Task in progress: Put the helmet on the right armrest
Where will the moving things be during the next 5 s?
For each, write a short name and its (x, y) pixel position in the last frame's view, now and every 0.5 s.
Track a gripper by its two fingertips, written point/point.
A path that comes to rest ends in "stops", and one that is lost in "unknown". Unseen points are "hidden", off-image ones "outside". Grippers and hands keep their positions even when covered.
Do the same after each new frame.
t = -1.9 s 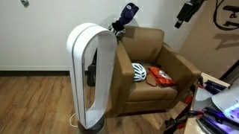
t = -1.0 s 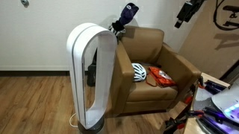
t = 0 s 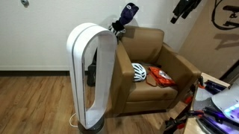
gripper: (183, 18)/(173, 22) (178, 9)/(169, 12) (165, 4)/(157, 6) (163, 5)/(155, 6) (166, 9)/(157, 9) (168, 10)/(158, 11) (169, 12)/(157, 10) (172, 15)/(158, 13) (172, 15)/(158, 12) (173, 15)/(159, 13) (180, 18)/(166, 18)

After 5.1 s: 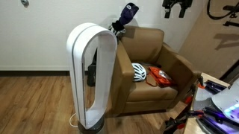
gripper: (181, 18)/(167, 18) (181, 18)/(168, 18) (180, 18)/(168, 19) (172, 14)/(163, 18) (164, 23)/(156, 27) (160, 36)/(152, 40) (152, 36)/(146, 40) (148, 48)/(143, 52) (146, 54)/(141, 57) (146, 62)/(140, 65) (143, 67)/(138, 71)

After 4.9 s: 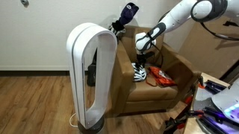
white bicycle helmet: (137, 72) (136, 72) (136, 71) (136, 71) (139, 69) (144, 65) (150, 61) (156, 58) (160, 55) (170, 53) (181, 52)
gripper: (144, 68)/(139, 71) (140, 65)/(135, 69) (139, 66)/(136, 68) (139, 65)/(136, 67) (143, 63)/(140, 65) (149, 59)/(145, 61) (150, 59)/(146, 61) (162, 52)/(157, 52) (165, 52)/(160, 52) (173, 44)/(168, 44) (190, 48)/(184, 47)

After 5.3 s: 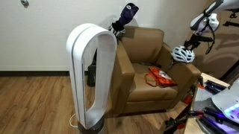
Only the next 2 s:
gripper: (190, 51)/(185, 50) (188, 51)/(181, 50) (189, 50)/(181, 50) (190, 49)/(182, 48) (190, 43)/(182, 42)

